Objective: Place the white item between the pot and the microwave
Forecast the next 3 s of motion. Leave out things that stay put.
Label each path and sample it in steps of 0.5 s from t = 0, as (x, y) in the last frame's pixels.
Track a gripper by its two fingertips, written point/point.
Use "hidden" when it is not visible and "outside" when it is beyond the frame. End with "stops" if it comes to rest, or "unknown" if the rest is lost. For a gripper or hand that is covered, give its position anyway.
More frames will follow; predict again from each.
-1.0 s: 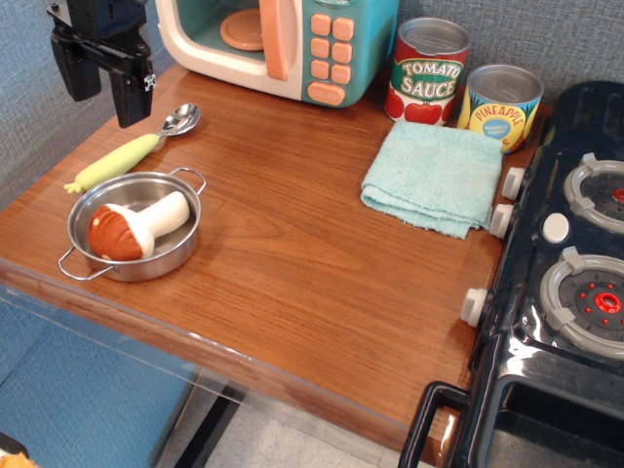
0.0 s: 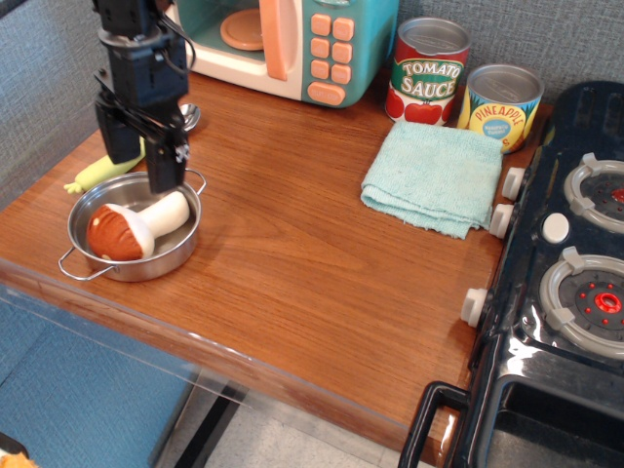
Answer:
brown and white toy mushroom: (135, 227) (135, 227) (135, 226) (134, 199) (175, 118) (207, 123) (203, 136)
black robot gripper: (125, 159)/(166, 189) (139, 184)/(171, 212) (146, 209)/(169, 228) (146, 173)/(168, 192) (186, 96)/(205, 108) (214, 103)/(236, 114) (203, 113)/(232, 123)

